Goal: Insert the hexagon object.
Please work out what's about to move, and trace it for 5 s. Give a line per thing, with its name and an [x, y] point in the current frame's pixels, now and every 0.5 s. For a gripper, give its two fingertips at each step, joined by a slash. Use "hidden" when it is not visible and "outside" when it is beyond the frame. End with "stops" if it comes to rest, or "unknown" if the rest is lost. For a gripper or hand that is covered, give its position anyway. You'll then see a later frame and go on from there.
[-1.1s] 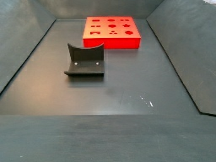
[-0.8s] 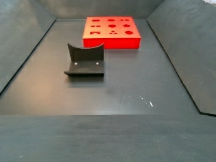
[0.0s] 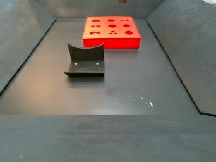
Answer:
brown hexagonal peg: [123, 1] [126, 2] [129, 5] [130, 9] [131, 13] [132, 17] [132, 20] [132, 20] [133, 21] [133, 23] [133, 25]
robot gripper: outside outside outside outside outside [128, 13]/[137, 14] [127, 16]/[137, 17] [127, 16]/[137, 17] [128, 17]/[138, 18] [129, 20]/[138, 21] [129, 22]/[138, 23]

